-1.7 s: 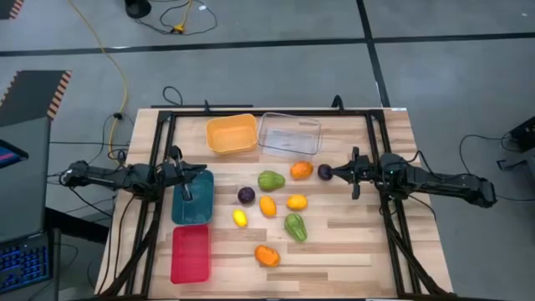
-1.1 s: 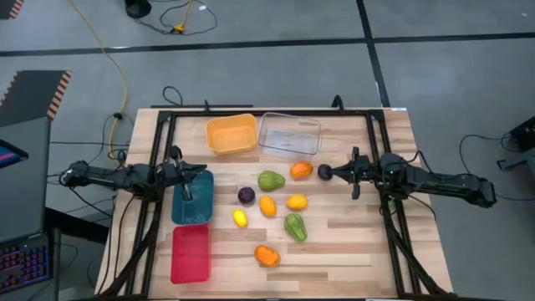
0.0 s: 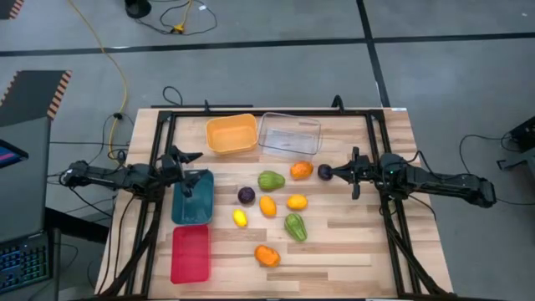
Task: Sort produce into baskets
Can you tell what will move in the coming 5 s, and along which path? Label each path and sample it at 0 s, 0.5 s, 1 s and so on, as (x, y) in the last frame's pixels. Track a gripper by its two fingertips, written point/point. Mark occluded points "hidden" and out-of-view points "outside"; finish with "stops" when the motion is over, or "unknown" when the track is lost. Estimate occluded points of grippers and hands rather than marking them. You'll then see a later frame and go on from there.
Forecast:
robot's left gripper: (203, 155)/(208, 170) (204, 148)/(209, 165) (240, 177)/(239, 198) (251, 204)/(246, 224) (246, 211)/(239, 228) (245, 210)/(239, 225) (244, 211)/(238, 225) (245, 214)/(241, 224) (252, 187)/(249, 198) (241, 137)/(241, 148) (231, 118)/(235, 131)

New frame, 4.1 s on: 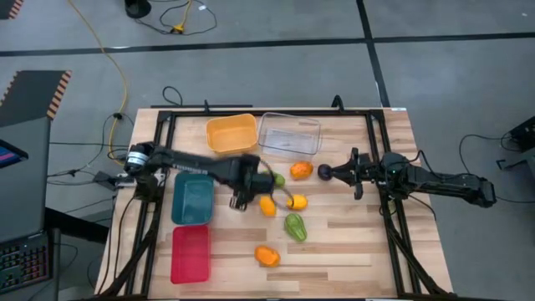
large golden lemon: (297, 201) (297, 201) (297, 201) (297, 201) (297, 201) (297, 201) (297, 201) (293, 194) (274, 155) (255, 123) (239, 122)
robot's left gripper: (251, 176)/(248, 187) (237, 129)/(238, 140) (231, 119)/(234, 132) (221, 116)/(225, 130) (215, 116)/(222, 129) (214, 142)/(220, 154) (222, 149)/(228, 162) stops
robot's right gripper: (330, 174)/(330, 170) (330, 176)/(330, 167) (331, 176)/(330, 164) (330, 180)/(328, 163) (308, 198)/(305, 181) (296, 207)/(294, 191) (296, 210)/(294, 194) (294, 207)/(293, 195) (262, 172)/(262, 159) (249, 127)/(253, 115) (233, 128)/(237, 116)

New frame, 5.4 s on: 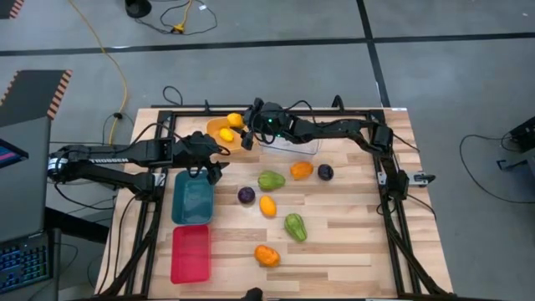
large golden lemon: (236, 120) (241, 126) (246, 129) (246, 129) (246, 129) (246, 129) (246, 129) hidden (246, 129) stops
robot's left gripper: (223, 151)/(229, 163) (231, 153)/(236, 166) (260, 178)/(260, 194) (271, 194)/(267, 209) (272, 199)/(265, 212) (273, 200)/(266, 212) (269, 198)/(264, 209) (259, 159)/(258, 170) (239, 126)/(240, 138) (234, 118)/(237, 133) (234, 118)/(238, 136)
robot's right gripper: (231, 127)/(236, 113) (246, 126)/(251, 107) (298, 147)/(299, 124) (315, 179)/(314, 158) (314, 186)/(313, 165) stops

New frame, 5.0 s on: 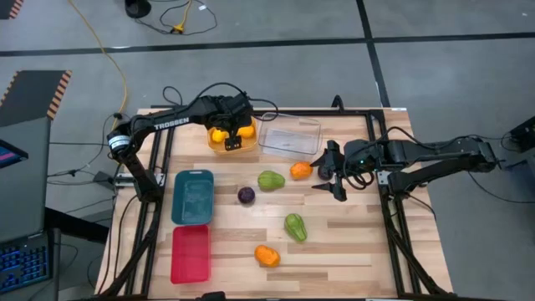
dark purple plum: (325, 172) (325, 172) (325, 172) (325, 172) hidden hidden (312, 149) (306, 137) stops
robot's left gripper: (234, 118)/(238, 136) (230, 112)/(235, 131) (226, 132)/(231, 151) (231, 138)/(235, 158) (231, 138)/(235, 158) (231, 138)/(235, 158) (232, 141)/(236, 160) (232, 141)/(236, 160) (238, 155)/(239, 175) (246, 176)/(245, 196) (250, 183)/(249, 202)
robot's right gripper: (312, 187)/(311, 166) (314, 190)/(313, 169) (332, 174)/(340, 156) (323, 177)/(333, 161) (319, 180)/(329, 165) (321, 180)/(328, 170) (310, 164)/(316, 152) (300, 144)/(306, 131) (301, 140)/(310, 122) (298, 135)/(307, 117) (297, 146)/(303, 125)

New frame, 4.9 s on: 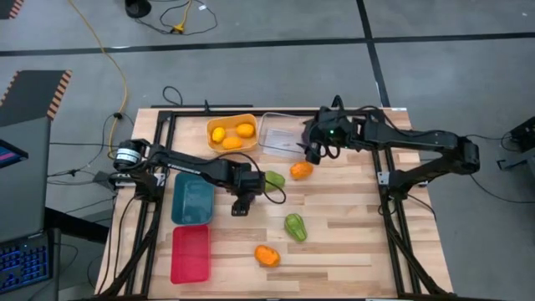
green chayote: (295, 227) (295, 227) (295, 227) (295, 227) (295, 227) (295, 227) (295, 227) (295, 227) (295, 227) (294, 228) (277, 219)
robot's left gripper: (250, 185)/(249, 204) (247, 185)/(247, 203) (249, 185)/(248, 202) (258, 187)/(258, 201) (281, 143)/(282, 158) (276, 111)/(281, 126) (276, 108)/(282, 127) (270, 110)/(275, 129) (268, 113)/(272, 133) (267, 113)/(271, 133) (239, 118)/(245, 138)
robot's right gripper: (297, 143)/(304, 123) (293, 158)/(297, 136) (296, 178)/(298, 156) (303, 197)/(307, 175) (307, 209)/(308, 187) (301, 212)/(305, 192) (293, 221)/(297, 201) (290, 226)/(301, 211) (290, 230)/(301, 216) (289, 233)/(298, 222) (267, 223)/(274, 210)

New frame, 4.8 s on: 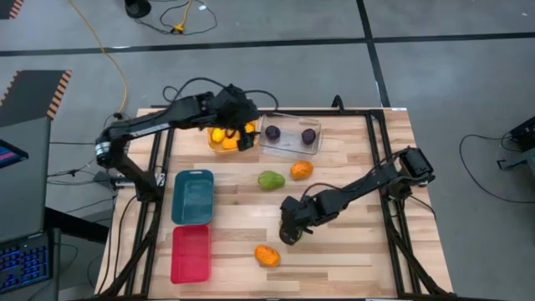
green chayote: (291, 227) (257, 207) (223, 186) (199, 182) (198, 183) (190, 205) (189, 209) (190, 210) hidden (191, 209) (191, 209)
robot's left gripper: (255, 112)/(260, 132) (222, 126)/(228, 147) (206, 132)/(213, 155) (205, 134)/(211, 157) (205, 135)/(212, 158) (206, 139)/(211, 162) (211, 149)/(214, 172) (249, 199)/(246, 224) (275, 241)/(270, 264) (274, 249)/(268, 271) (272, 248)/(266, 269)
robot's right gripper: (283, 230)/(292, 218) (241, 205)/(246, 192) (219, 189)/(223, 175) (193, 186)/(199, 173) (191, 180)/(199, 170) (192, 186)/(198, 173) (236, 183)/(239, 164) (287, 170)/(293, 152) (308, 178)/(312, 160) (310, 186)/(313, 167) (311, 190)/(313, 170)

